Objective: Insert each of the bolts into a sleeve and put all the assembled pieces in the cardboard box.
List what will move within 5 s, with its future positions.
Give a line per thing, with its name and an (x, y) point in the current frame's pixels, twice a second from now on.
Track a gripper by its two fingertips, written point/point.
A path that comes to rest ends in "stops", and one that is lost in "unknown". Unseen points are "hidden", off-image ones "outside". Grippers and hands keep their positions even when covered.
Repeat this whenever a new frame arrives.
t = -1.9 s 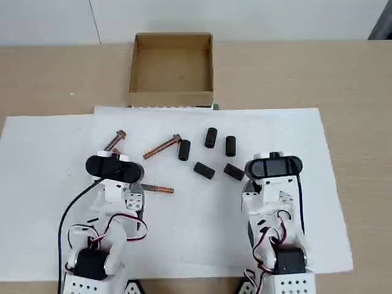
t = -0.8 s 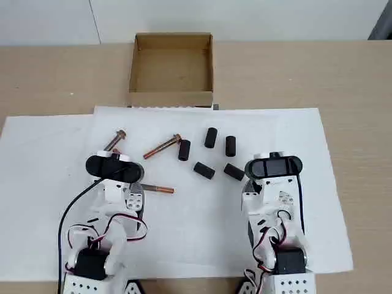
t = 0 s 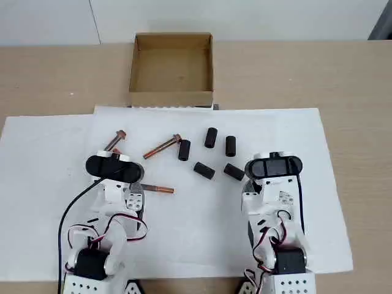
left gripper: (130, 172)/(135, 173) (130, 172)/(135, 173) (132, 172)/(137, 173) (134, 171)/(139, 172) (134, 168)/(138, 170) (108, 142)/(116, 143) (99, 130)/(110, 130) (102, 137)/(115, 139) (100, 151)/(113, 153) (95, 154)/(108, 156) (95, 155)/(109, 156)
right gripper: (252, 173)/(257, 172) (252, 173)/(257, 172) (252, 173)/(257, 172) (252, 173)/(257, 172) (252, 173)/(257, 172) (252, 173)/(257, 172) (252, 175)/(257, 174) (254, 174)/(260, 172) (240, 175)/(248, 169) (227, 174)/(237, 163) (227, 177)/(237, 164)

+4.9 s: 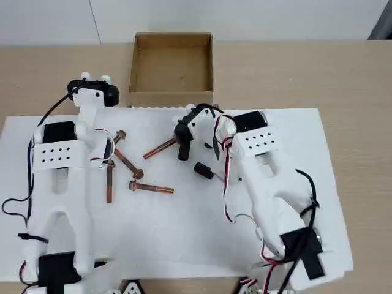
black sleeve: (234, 172) (234, 172) (234, 172) (239, 170) (250, 165) (261, 178) (271, 194) (275, 201) (275, 201) (275, 201) hidden
left gripper: (95, 154)/(108, 156) (96, 155)/(109, 157) (96, 156)/(110, 158) (102, 156)/(115, 159) (115, 156)/(128, 160) (130, 153)/(142, 160) (145, 150)/(156, 158) (153, 147)/(164, 156) (157, 145)/(166, 152) (162, 142)/(168, 147) (166, 137)/(172, 142)
right gripper: (227, 177)/(236, 164) (229, 177)/(237, 165) (230, 177)/(237, 167) (236, 175)/(242, 166) (246, 168)/(252, 160) (256, 180)/(263, 173) (266, 197)/(273, 189) (270, 203)/(277, 196) (270, 203)/(277, 196) (270, 203)/(277, 196) (275, 198)/(285, 193)

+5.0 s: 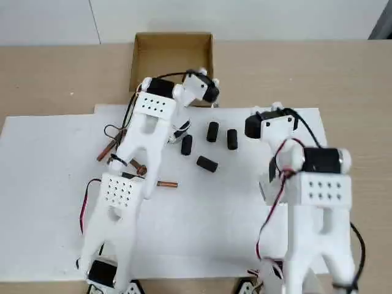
black sleeve: hidden (285, 181) (289, 174) (271, 187) hidden hidden hidden (194, 180) stops
copper-colored bolt: hidden (193, 124) (183, 144) (184, 154) (175, 171) (170, 167) (166, 159) (166, 150) (177, 156) (181, 160) (183, 163)
left gripper: (166, 137)/(172, 142) (192, 116)/(200, 120) (181, 133)/(190, 136) (181, 149)/(190, 153) (171, 168)/(182, 171) (163, 160)/(175, 161) (156, 150)/(171, 150) (157, 144)/(172, 141) (168, 149)/(182, 147) (172, 152)/(186, 151) (174, 156)/(188, 154)
right gripper: (275, 198)/(285, 193) (279, 186)/(293, 183) (281, 175)/(296, 174) (263, 183)/(278, 180) (236, 187)/(249, 183) (217, 187)/(229, 180) (199, 185)/(211, 176) (184, 182)/(197, 171) stops

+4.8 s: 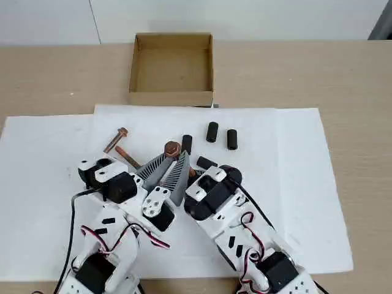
black sleeve: (194, 180) (194, 181) (194, 181) (193, 181) (192, 180) (194, 179) (209, 175) (227, 163) (229, 142) (210, 93) (198, 60)
copper-colored bolt: (181, 160) (185, 168) (189, 175) (191, 178) (192, 179) (194, 178) (209, 173) (227, 161) (229, 140) (213, 99) hidden
left gripper: (172, 153)/(186, 151) (176, 160)/(190, 160) (180, 168)/(194, 169) (179, 166)/(199, 172) (176, 164)/(199, 173) (164, 156)/(180, 163) (135, 146)/(141, 148) (126, 153)/(132, 154) (132, 163)/(137, 165) (129, 162)/(134, 164) (129, 162)/(134, 164)
right gripper: (185, 181)/(197, 170) (185, 182)/(197, 171) (184, 182)/(197, 171) (183, 181)/(197, 170) (183, 180)/(197, 169) (185, 179)/(198, 168) (200, 174)/(214, 165) (218, 162)/(233, 158) (219, 143)/(236, 140) (203, 99)/(217, 94) (192, 67)/(204, 61)

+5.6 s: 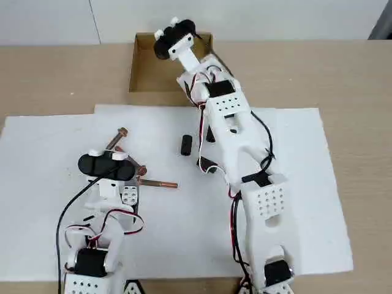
black sleeve: (232, 139) hidden hidden (232, 139) (232, 139) (232, 139) (232, 142) (233, 139) (234, 116) hidden hidden
left gripper: (129, 162)/(134, 164) (129, 162)/(134, 164) (129, 162)/(134, 164) (129, 162)/(134, 164) (129, 163)/(134, 164) (129, 164)/(134, 165) (129, 164)/(134, 165) (129, 164)/(134, 165) (129, 164)/(134, 165) (127, 163)/(132, 164) (116, 161)/(122, 162)
right gripper: (194, 77)/(203, 71) (194, 83)/(208, 75) (199, 103)/(214, 98) (212, 126)/(227, 124) (218, 134)/(234, 133) (222, 140)/(238, 139) (225, 143)/(239, 141) (227, 140)/(239, 138) (233, 121)/(246, 120) (255, 143)/(269, 144) (259, 165)/(274, 167)

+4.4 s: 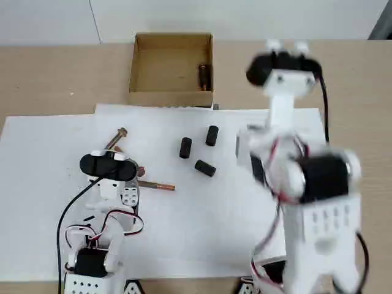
copper-colored bolt: (113, 144) (113, 144) (113, 144) (113, 144) hidden (113, 144) (113, 144) (113, 144) (113, 143) hidden (129, 127)
left gripper: (129, 164)/(134, 165) (119, 161)/(124, 162) (108, 159)/(114, 160) (108, 142)/(121, 146) (105, 139)/(119, 147) (98, 133)/(111, 142) (103, 136)/(115, 144) (108, 138)/(118, 145) (111, 136)/(118, 142) (109, 123)/(116, 128) (126, 118)/(134, 123)
right gripper: (254, 139)/(268, 139) (258, 160)/(273, 162) (263, 182)/(279, 185) (263, 181)/(280, 185) (263, 179)/(279, 184) (262, 180)/(278, 185) (262, 179)/(278, 184) (262, 179)/(278, 183) (262, 179)/(278, 183) (262, 178)/(278, 183) (265, 173)/(284, 175)

